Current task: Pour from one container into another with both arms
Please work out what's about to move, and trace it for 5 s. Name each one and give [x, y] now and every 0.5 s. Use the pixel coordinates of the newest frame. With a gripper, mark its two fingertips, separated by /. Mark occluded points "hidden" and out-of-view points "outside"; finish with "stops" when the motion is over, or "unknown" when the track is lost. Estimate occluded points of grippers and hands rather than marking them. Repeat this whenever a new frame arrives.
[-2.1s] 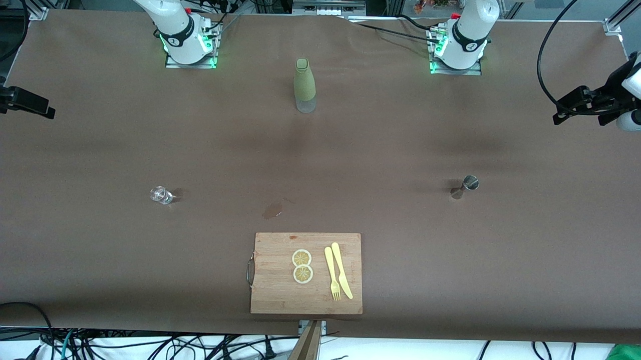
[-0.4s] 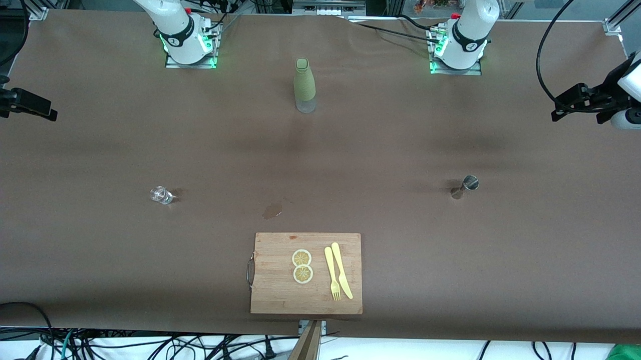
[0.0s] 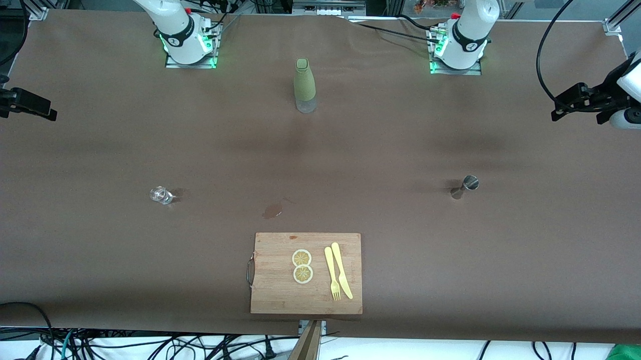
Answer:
robot's left gripper: [554, 117]/[595, 119] [554, 117]/[595, 119] [556, 117]/[598, 121] [562, 120]/[606, 128] [572, 124]/[613, 143] [572, 132]/[605, 160] [563, 142]/[582, 174] [550, 157]/[556, 188] [527, 170]/[528, 197] [503, 170]/[503, 195] [482, 169]/[481, 193]
robot's right gripper: [8, 113]/[53, 116] [8, 113]/[52, 116] [8, 114]/[52, 116] [7, 115]/[52, 118] [7, 115]/[51, 118] [6, 117]/[51, 119] [7, 125]/[51, 128] [41, 154]/[81, 155] [52, 157]/[90, 157] [62, 178]/[95, 165] [89, 192]/[109, 170]

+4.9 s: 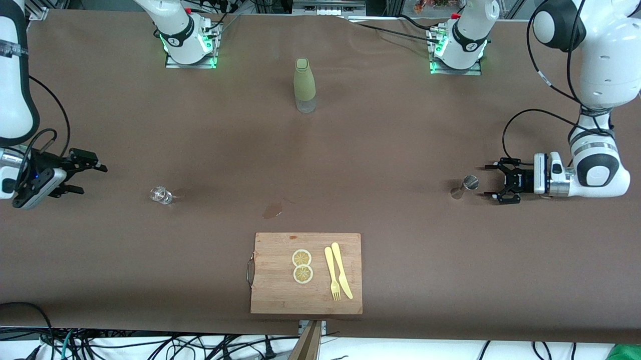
metal jigger: [465, 187] [465, 187] [465, 187] [465, 187] [465, 187] [465, 187] [465, 187] [464, 190] [418, 189] [357, 189] [312, 185]
robot's left gripper: [485, 169]/[484, 194] [472, 172]/[472, 197] [464, 180]/[465, 204] [462, 181]/[463, 201] [459, 184]/[460, 198] [459, 188]/[459, 194] [459, 188]/[459, 193] [459, 190]/[459, 196] [414, 189]/[412, 195] [355, 189]/[354, 196] [312, 182]/[312, 189]
robot's right gripper: [83, 191]/[105, 170] [114, 192]/[128, 168] [130, 200]/[143, 176] [146, 200]/[158, 175] [150, 196]/[160, 171] [135, 199]/[146, 174] [143, 198]/[152, 173] [135, 205]/[144, 180] [146, 203]/[153, 178] [154, 203]/[160, 177] [157, 203]/[163, 178]

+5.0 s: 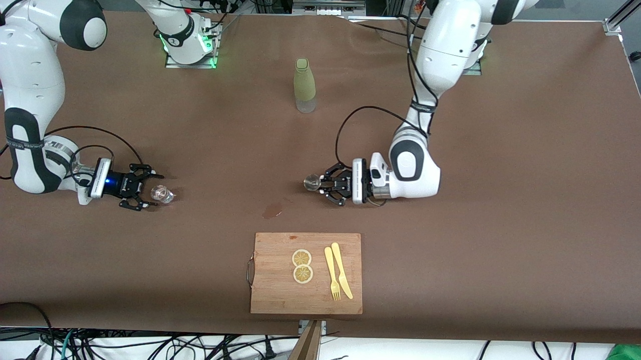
small clear glass: [162, 195] [162, 195] [162, 195] [162, 195] [163, 194] [163, 194] [165, 199] [174, 209] [186, 215] [197, 221] [198, 224]
metal jigger: [312, 185] [291, 195] [281, 193] [278, 191] [278, 190] [277, 190] [277, 191] [278, 192] [279, 196] [280, 200] [272, 197]
robot's left gripper: [312, 182]/[312, 189] [294, 190]/[295, 196] [283, 190]/[284, 196] [282, 189]/[283, 195] [281, 188]/[282, 194] [279, 188]/[280, 194] [280, 189]/[281, 195] [281, 189]/[281, 195] [283, 191]/[284, 197] [285, 196]/[287, 202] [276, 193]/[278, 199]
robot's right gripper: [157, 203]/[163, 178] [164, 205]/[169, 179] [167, 205]/[172, 179] [172, 206]/[177, 182] [177, 201]/[179, 188] [179, 200]/[180, 192] [182, 204]/[183, 197] [193, 217]/[194, 210] [208, 227]/[209, 220] [219, 224]/[220, 217] [218, 226]/[218, 219]

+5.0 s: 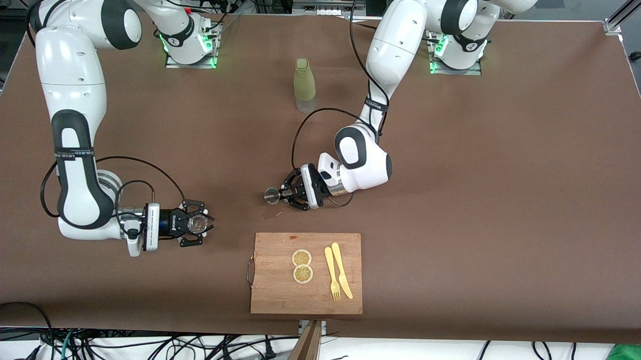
small clear glass: [198, 224] [199, 224] [202, 224] [209, 223] [215, 222] [221, 222] [227, 222] [231, 222] [234, 223] [238, 222] [242, 222]
robot's right gripper: [218, 226]/[218, 219] [219, 226]/[219, 218] [221, 225]/[221, 218] [228, 225]/[229, 217] [232, 223]/[232, 215] [236, 224]/[236, 216] [243, 224]/[243, 216] [247, 225]/[247, 217] [249, 226]/[250, 218] stops

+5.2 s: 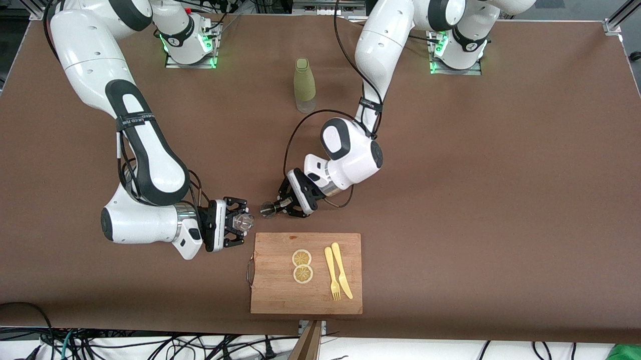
small clear glass: [243, 222] [248, 221] [253, 217] [257, 213] [261, 210] [259, 208] [251, 207] [235, 206] [196, 205] [179, 198] [176, 195]
metal jigger: [269, 210] [270, 210] [270, 210] [271, 210] [271, 210] [271, 210] [272, 211] [274, 213] [293, 220] [345, 212] [391, 192]
robot's left gripper: [274, 205]/[277, 211] [274, 205]/[277, 211] [275, 206]/[278, 212] [275, 207]/[278, 212] [275, 207]/[278, 212] [275, 207]/[278, 212] [275, 207]/[278, 213] [277, 209]/[280, 214] [295, 219]/[297, 225] [341, 213]/[341, 219] [394, 190]/[392, 196]
robot's right gripper: [255, 225]/[255, 217] [258, 224]/[259, 216] [261, 221]/[261, 213] [262, 217]/[263, 210] [264, 211]/[264, 203] [261, 209]/[261, 202] [258, 207]/[258, 199] [249, 208]/[248, 199] [212, 206]/[210, 197] [199, 197]/[197, 188] [195, 195]/[192, 186]

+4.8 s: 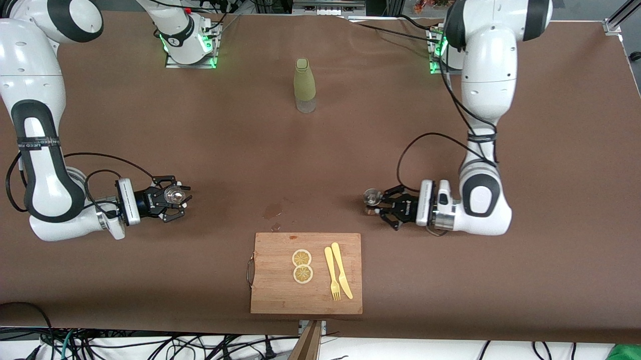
metal jigger: [372, 201] [415, 182] [440, 172] [446, 169] [452, 167] [458, 167] stops
robot's left gripper: [369, 200]/[368, 206] [415, 180]/[413, 185] [446, 167]/[444, 172] [450, 165]/[447, 169] [451, 165]/[448, 169] [453, 165]/[451, 170] [457, 164]/[453, 173] [468, 163]/[458, 184] [504, 185]/[498, 209] [571, 182]/[572, 209] [600, 164]/[616, 199]
robot's right gripper: [195, 196]/[193, 187] [194, 194]/[192, 186] [195, 194]/[193, 186] [198, 194]/[196, 184] [198, 198]/[194, 180] [190, 198]/[184, 174] [168, 196]/[162, 171] [149, 196]/[143, 171] [124, 198]/[117, 169] [101, 196]/[96, 165] [77, 172]/[87, 147]

